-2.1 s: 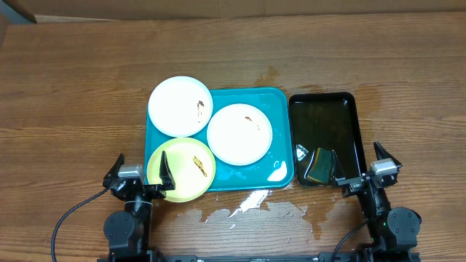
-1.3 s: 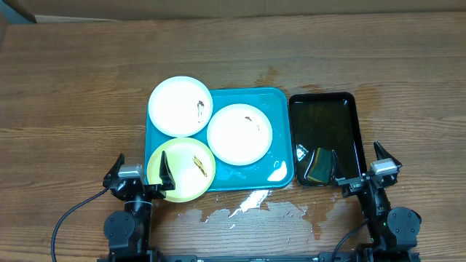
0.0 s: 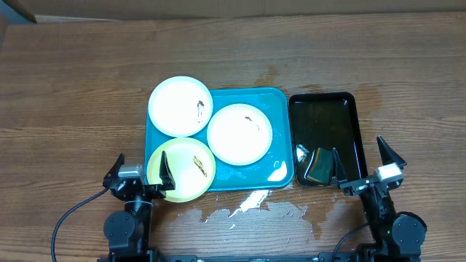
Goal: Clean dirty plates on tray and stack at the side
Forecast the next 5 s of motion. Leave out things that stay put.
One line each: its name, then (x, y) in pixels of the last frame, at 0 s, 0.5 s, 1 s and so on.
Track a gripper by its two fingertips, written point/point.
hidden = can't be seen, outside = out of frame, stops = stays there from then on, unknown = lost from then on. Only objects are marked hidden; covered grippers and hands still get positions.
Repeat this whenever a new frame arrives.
robot's left gripper: (124, 155)/(163, 153) (127, 153)/(166, 152) (139, 130)/(177, 132) (173, 118)/(191, 113) (190, 122)/(204, 120) (191, 122)/(207, 122) (190, 120)/(207, 121) (190, 120)/(207, 121) (191, 123)/(208, 123) (196, 131)/(209, 130) (209, 140)/(221, 139)
robot's right gripper: (334, 149)/(376, 138) (332, 151)/(372, 139) (342, 126)/(383, 121) (320, 103)/(339, 103) (255, 117)/(267, 111) (253, 110)/(261, 105) (261, 110)/(265, 108) (268, 115)/(269, 114) (272, 122)/(272, 122) (274, 131)/(282, 130) (281, 120)/(299, 119)

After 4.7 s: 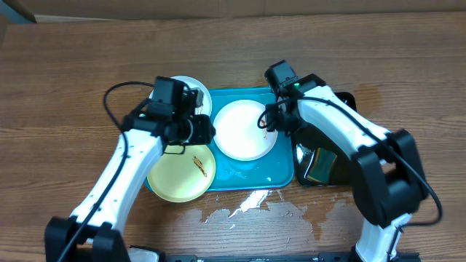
green and yellow sponge: (322, 165) (322, 165) (322, 165) (322, 165) (322, 165) (320, 168) (315, 156) (315, 152) stops
robot's left gripper: (203, 133)/(215, 132) (209, 138)/(220, 137) (211, 136)/(219, 134) (215, 137)/(219, 136) (212, 137)/(221, 136) (212, 137)/(221, 135) (212, 137)/(221, 135) (210, 137)/(224, 135) (216, 133)/(220, 132) stops
robot's right gripper: (272, 127)/(287, 126) (296, 117)/(315, 118) (314, 114)/(333, 116) (315, 135)/(344, 141) (319, 157)/(344, 166) (314, 164)/(328, 168) (312, 146)/(322, 148) (309, 139)/(326, 140) (306, 145)/(330, 147) (310, 158)/(318, 159) (302, 143)/(327, 146)

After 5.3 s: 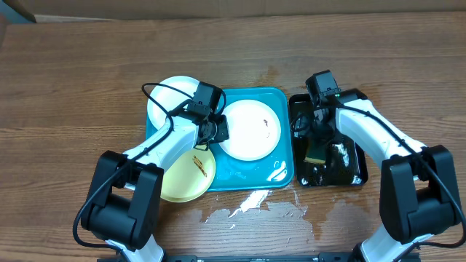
green and yellow sponge: (317, 150) (317, 151) (317, 152) (315, 154) (316, 149) (319, 135) (325, 127) stops
robot's right gripper: (301, 134)/(325, 137) (310, 136)/(322, 138) (307, 142)/(332, 144) (305, 150)/(325, 152) (314, 151)/(315, 151) (325, 124)/(326, 124) (327, 116)/(327, 116) (331, 119)/(331, 119) stops

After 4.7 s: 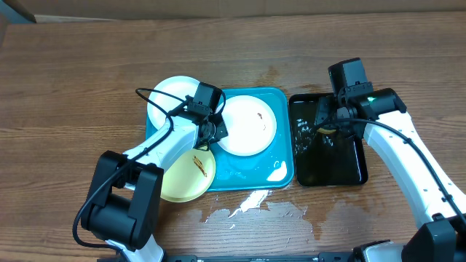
green and yellow sponge: (327, 126) (330, 126) (295, 122) (267, 120) (263, 122) (259, 124) (257, 125) (260, 123) (260, 119) (260, 110) (256, 104)
robot's right gripper: (329, 118)/(330, 118) (334, 118)/(334, 118) (303, 111)/(303, 111) (267, 124)/(268, 123) (253, 133)/(271, 125) (253, 146)/(268, 136) (263, 142)/(265, 141) (269, 138)/(269, 138) (270, 132)/(271, 132) (271, 122)/(271, 122) (267, 114)/(268, 113)

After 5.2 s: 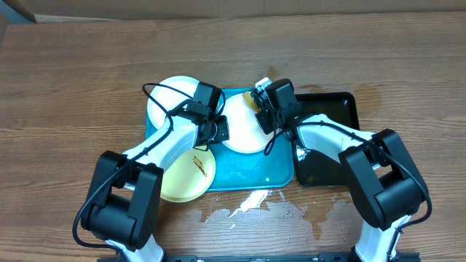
white plate with red stain: (249, 123) (250, 129) (252, 133) (252, 133) (252, 133) (251, 133) (246, 135) (244, 125) (245, 118) (248, 106) (272, 97)
green and yellow sponge: (253, 102) (248, 93) (251, 88) (247, 102) (255, 122) (280, 87) (328, 100) (333, 102) (340, 100) (341, 118) (340, 128)
robot's left gripper: (219, 135)/(219, 135) (220, 135)/(220, 135) (220, 136)/(220, 136) (220, 136)/(220, 136) (220, 136)/(220, 136) (220, 131)/(220, 131) (214, 130)/(215, 130) (213, 120)/(214, 120) (214, 112)/(214, 112) (217, 102)/(217, 102) (239, 94)/(239, 94)
robot's right gripper: (264, 111)/(265, 111) (258, 105)/(258, 105) (260, 100)/(260, 100) (256, 114)/(256, 114) (263, 135)/(264, 135) (290, 105)/(290, 105) (327, 113)/(327, 113) (333, 117)/(333, 117) (336, 117)/(336, 117) (337, 129)/(338, 129) (338, 139)/(340, 139)

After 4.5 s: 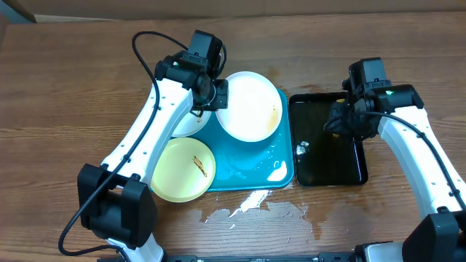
white plate with red stain: (248, 106) (272, 97) (296, 87) (319, 80) (340, 78) (339, 75) (335, 63) (327, 66) (307, 80) (276, 85) (184, 70)
green and yellow sponge: (341, 118) (340, 128) (339, 137) stops
robot's left gripper: (217, 102)/(217, 102) (239, 94)/(239, 94) (262, 81)/(262, 81) (286, 64)/(286, 64) (308, 58)/(308, 58) (310, 57)/(310, 57) (310, 51)/(310, 51) (305, 53)/(305, 53) (283, 62)/(283, 62) (244, 70)/(245, 70) (143, 70)/(143, 70)
robot's right gripper: (337, 129)/(338, 129) (338, 139)/(340, 139) stops

